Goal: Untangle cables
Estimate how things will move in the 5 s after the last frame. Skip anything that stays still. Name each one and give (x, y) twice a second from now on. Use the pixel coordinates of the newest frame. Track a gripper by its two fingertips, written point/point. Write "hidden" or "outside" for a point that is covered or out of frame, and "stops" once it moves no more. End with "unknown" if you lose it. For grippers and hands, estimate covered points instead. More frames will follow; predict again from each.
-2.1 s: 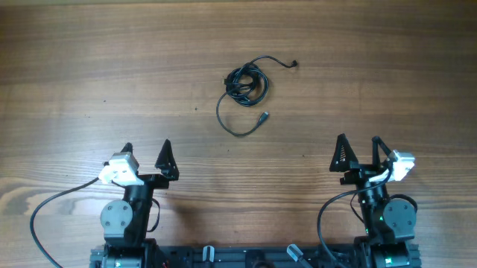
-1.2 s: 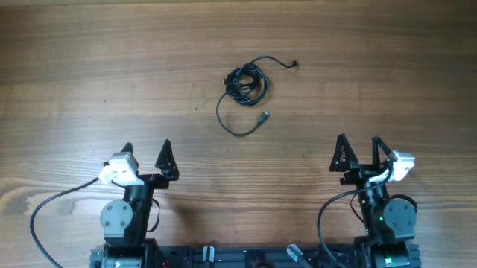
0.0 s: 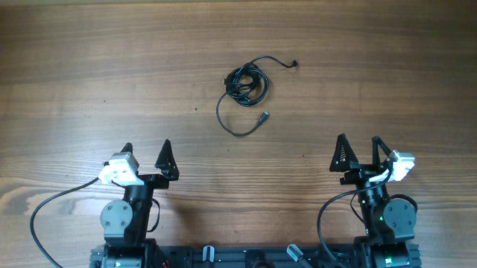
robot's left gripper: (131, 144)/(167, 141) (131, 144)/(167, 141) (131, 144)/(167, 141) (131, 144)/(167, 141) (131, 144)/(167, 141) (137, 139)/(173, 141) (140, 120)/(176, 120) (145, 97)/(183, 95) (165, 95)/(198, 90) (166, 87)/(197, 79) (215, 69)/(244, 67)
robot's right gripper: (341, 135)/(374, 137) (341, 135)/(374, 137) (341, 135)/(374, 137) (341, 135)/(374, 137) (341, 135)/(374, 137) (341, 135)/(374, 137) (341, 135)/(374, 137) (341, 136)/(374, 137) (342, 135)/(373, 138) (336, 90)/(374, 95) (322, 48)/(361, 55)

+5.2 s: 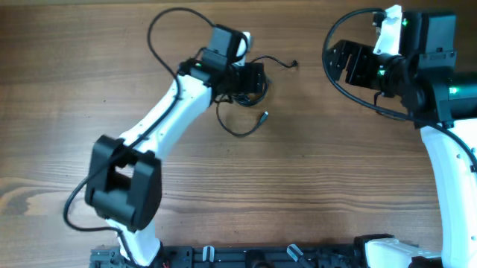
tangled black cable bundle: (247, 88) (249, 90) (257, 100) (257, 101) (247, 91) (238, 83) (234, 83) (230, 82) (287, 108) (304, 113) (307, 113)
robot's left gripper: (238, 74)/(264, 77) (253, 88)/(268, 94) (258, 101)/(270, 105) (261, 106)/(279, 114) (266, 119)/(267, 119) (239, 77)/(239, 77) (219, 65)/(219, 65) (190, 65)/(190, 65) (173, 96)/(173, 96) (227, 82)/(241, 79) (286, 105)/(302, 105)
robot's right gripper: (324, 55)/(363, 64) (326, 55)/(365, 64) (326, 58)/(365, 68) (322, 62)/(360, 73) (322, 55)/(359, 65) (290, 55)/(317, 57) (238, 78)/(244, 78) (303, 72)/(303, 72) (339, 99)/(339, 99) (337, 70)/(367, 85) (340, 73)/(371, 87)

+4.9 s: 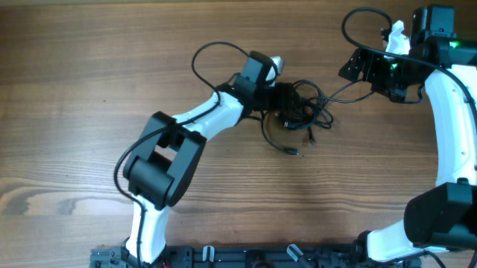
tangled black cable bundle: (307, 112) (288, 107) (260, 95) (257, 94) (278, 83) (274, 93) (274, 97) (283, 89) (279, 76) (280, 77) (268, 88)
robot's left gripper: (282, 96)/(299, 96) (278, 105)/(278, 105) (252, 98)/(252, 98) (247, 98)/(247, 98) (257, 95)/(257, 94) (241, 105)/(241, 104) (241, 104)/(241, 104) (253, 103)/(253, 102) (253, 79)/(253, 79) (260, 71)/(260, 71) (250, 83)/(250, 83)
robot's right gripper: (340, 73)/(371, 87) (326, 74)/(351, 82) (276, 89)/(287, 84) (269, 94)/(270, 94) (331, 45)/(331, 45) (378, 64)/(401, 79) (274, 97)/(294, 87) (316, 71)/(316, 71) (358, 102)/(365, 106) (275, 44)/(292, 45) (263, 60)/(280, 70)

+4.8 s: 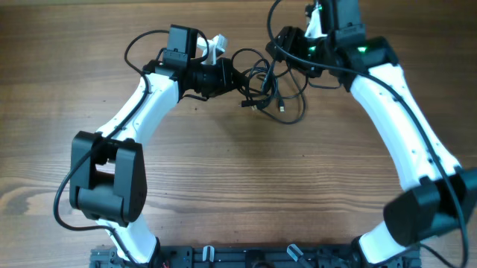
tangled black cable bundle: (268, 86) (268, 92) (274, 93) (272, 110) (272, 82) (270, 63) (270, 59) (274, 67) (280, 90) (282, 96) (281, 97)
robot's left gripper: (247, 81)/(247, 81) (252, 86)/(252, 86) (244, 100)/(244, 100) (225, 115)/(225, 115) (240, 84)/(240, 84) (227, 44)/(227, 43) (226, 35)/(227, 35) (218, 50)/(224, 43) (228, 87)/(240, 86) (239, 92)/(253, 96) (249, 106)/(254, 109)
robot's right gripper: (268, 48)/(287, 59) (267, 66)/(269, 67) (311, 41)/(312, 42) (376, 77)/(376, 77) (309, 59)/(331, 59) (275, 60)/(293, 52) (257, 59)/(269, 50) (250, 62)/(251, 62) (261, 96)/(262, 97) (261, 99)/(262, 100) (256, 97)/(257, 98)

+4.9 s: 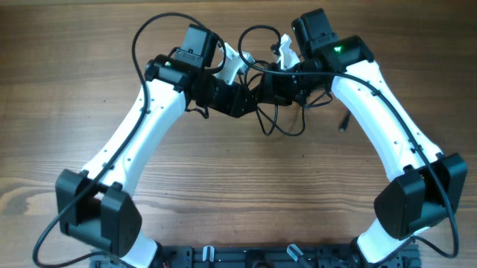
tangled black cable bundle: (282, 97) (279, 99) (281, 79) (306, 97) (314, 101) (315, 100) (299, 105) (283, 110) (284, 110) (286, 111) (283, 97)
robot's left gripper: (246, 103)/(256, 107) (241, 96)/(241, 96) (238, 95)/(238, 95) (218, 90)/(219, 90) (268, 69)/(283, 72) (299, 95)/(314, 92) (264, 112)/(271, 111) (248, 82)/(258, 81) (243, 110)/(254, 110) (256, 110)/(260, 110) (255, 68)/(255, 68)
robot's right gripper: (255, 98)/(256, 99) (257, 108)/(258, 108) (272, 50)/(273, 51) (322, 64)/(331, 69) (351, 64)/(374, 82) (357, 66)/(381, 85) (353, 65)/(377, 83) (315, 64)/(342, 76) (321, 63)/(348, 75) (321, 63)/(348, 75) (303, 64)/(326, 70)

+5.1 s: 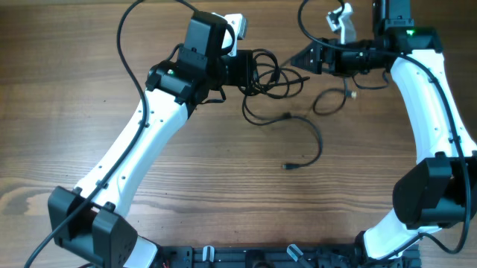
tangled black cable bundle: (282, 94) (282, 97) (244, 92) (216, 93) (231, 103) (251, 102) (261, 99) (258, 94) (248, 99) (236, 107) (250, 100)
robot's left gripper: (254, 64)/(254, 64) (252, 59)/(252, 58) (213, 38)/(213, 38) (198, 46)/(198, 46) (202, 57)/(202, 57) (172, 71)/(172, 71) (172, 84)/(172, 84) (168, 7)/(168, 7) outside outside (155, 41)/(155, 41)
robot's right gripper: (292, 61)/(311, 64) (274, 62)/(293, 64) (275, 78)/(277, 79) (254, 77)/(264, 80) (215, 100)/(223, 92) (249, 71)/(250, 71) (341, 43)/(341, 44) (305, 76)/(330, 85) (282, 57)/(304, 47) (206, 87)/(225, 66) (244, 53)/(244, 53)

